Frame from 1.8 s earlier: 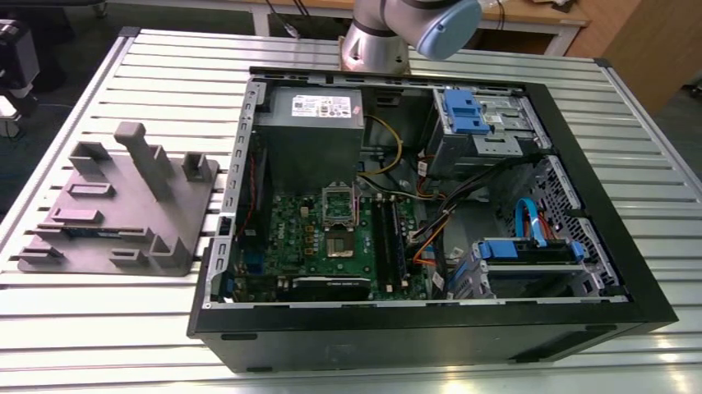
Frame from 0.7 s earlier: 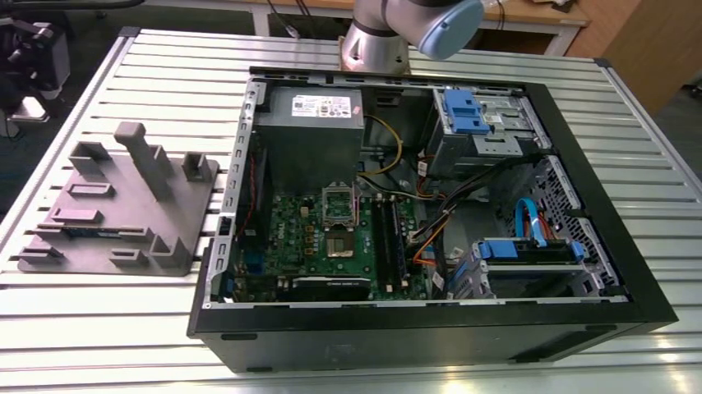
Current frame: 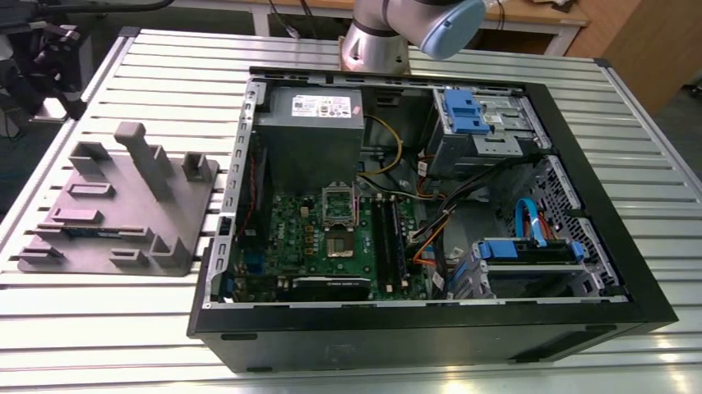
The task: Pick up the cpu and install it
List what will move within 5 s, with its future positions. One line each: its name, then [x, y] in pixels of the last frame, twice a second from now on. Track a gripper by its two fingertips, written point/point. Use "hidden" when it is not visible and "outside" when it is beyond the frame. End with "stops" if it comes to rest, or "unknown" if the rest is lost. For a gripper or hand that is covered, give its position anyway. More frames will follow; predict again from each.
square silver CPU: [50, 109] [55, 110] [58, 110] [57, 110] [58, 109] [58, 109] [59, 109] [61, 109] [65, 109] [70, 109] [76, 109]
gripper: [76, 123]/[40, 120] [84, 123]/[47, 121] [84, 123]/[47, 121] [83, 122]/[46, 119] [83, 122]/[46, 119] [84, 122]/[47, 119] [84, 122]/[48, 119] [86, 122]/[49, 119] [90, 122]/[53, 119] [95, 122]/[58, 119] [100, 122]/[63, 119]

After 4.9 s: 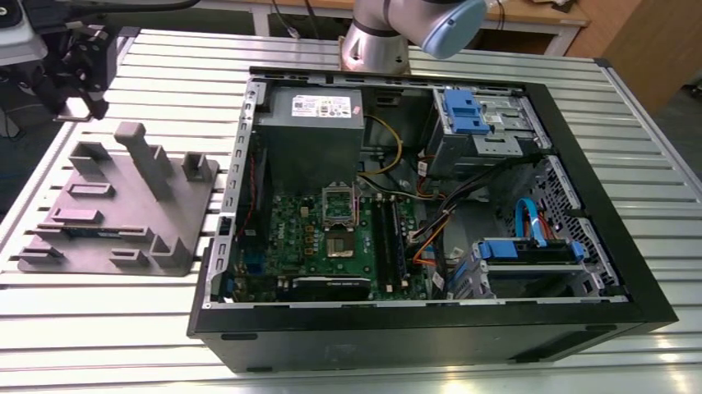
square silver CPU: [75, 109] [80, 109] [86, 109] [91, 109] [96, 110] [101, 111] [105, 111] [109, 111] [113, 111] [118, 111] [122, 111]
gripper: [99, 122]/[62, 119] [104, 122]/[68, 120] [110, 122]/[74, 120] [115, 122]/[79, 120] [120, 122]/[84, 120] [124, 122]/[88, 120] [128, 122]/[92, 120] [131, 122]/[95, 120] [135, 123]/[99, 120] [139, 123]/[103, 120] [144, 123]/[108, 120]

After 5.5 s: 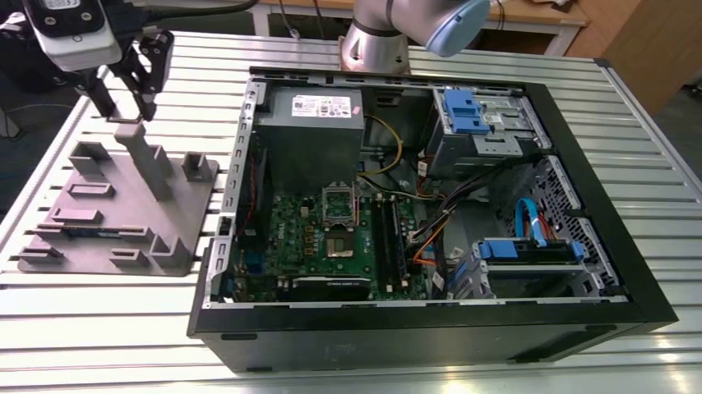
square silver CPU: [126, 112] [131, 112] [134, 112] [137, 112] [141, 112] [146, 112] [149, 112] [154, 113] [158, 113] [162, 113] [168, 113]
gripper: [148, 123]/[112, 120] [152, 123]/[116, 120] [155, 123]/[119, 120] [159, 123]/[123, 120] [163, 123]/[127, 120] [167, 123]/[132, 121] [171, 123]/[136, 121] [175, 123]/[140, 121] [179, 123]/[144, 121] [183, 123]/[147, 121] [189, 123]/[154, 121]

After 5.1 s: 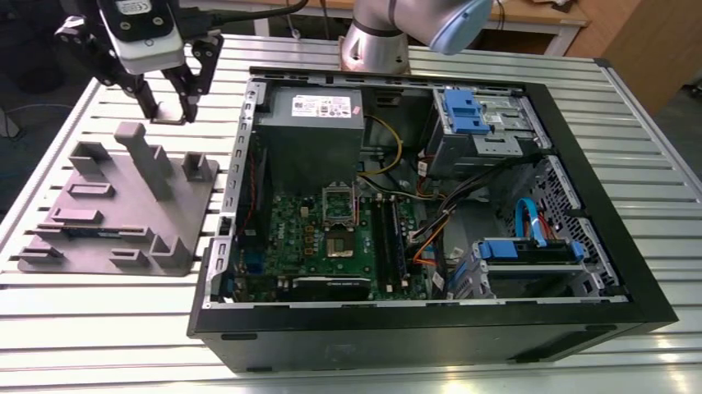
square silver CPU: [169, 113] [178, 113] [185, 114] [194, 114] [204, 114] [214, 114] [223, 114] [233, 115] [244, 115] [257, 116] [271, 116]
gripper: [190, 123]/[155, 121] [198, 124]/[163, 121] [206, 124]/[172, 121] [215, 124]/[180, 121] [225, 124]/[190, 122] [233, 124]/[198, 122] [241, 124]/[207, 122] [252, 125]/[218, 122] [263, 125]/[229, 122] [276, 125]/[242, 123] [290, 125]/[257, 123]

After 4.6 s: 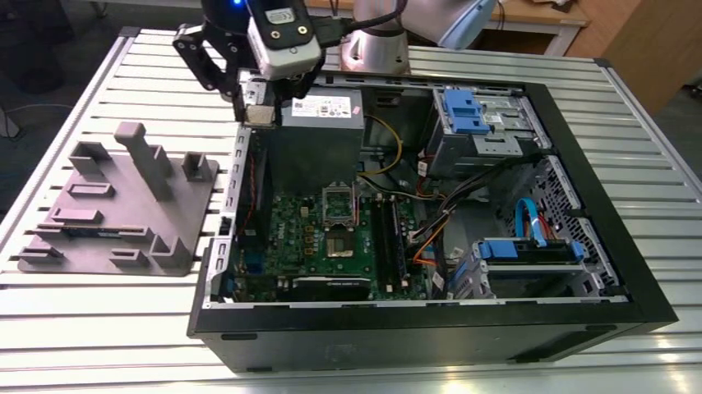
square silver CPU: [260, 116] [274, 116] [287, 116] [300, 117] [314, 118] [324, 118] [332, 119] [340, 119] [348, 119] [349, 123] [350, 127]
gripper: [279, 125]/[245, 123] [293, 125]/[260, 123] [306, 125]/[273, 123] [319, 126]/[286, 123] [333, 126]/[300, 124] [347, 126]/[314, 124] [361, 126]/[328, 124] [364, 127]/[332, 124] [366, 126]/[334, 124] [367, 129]/[335, 127] [367, 134]/[335, 132]

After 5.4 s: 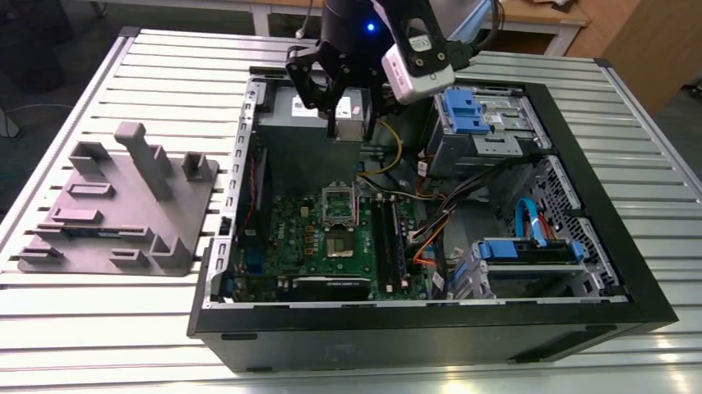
square silver CPU: [350, 130] [350, 131] [350, 133] [350, 138] [349, 141] [349, 146] [349, 151] [348, 159] [348, 165] [347, 170] [347, 174]
gripper: [367, 138]/[335, 136] [367, 138]/[335, 136] [367, 139]/[335, 137] [367, 145]/[335, 143] [367, 149]/[335, 147] [367, 152]/[335, 151] [366, 158]/[335, 157] [366, 165]/[334, 164] [365, 172]/[334, 171] [365, 177]/[334, 176] [365, 182]/[334, 181]

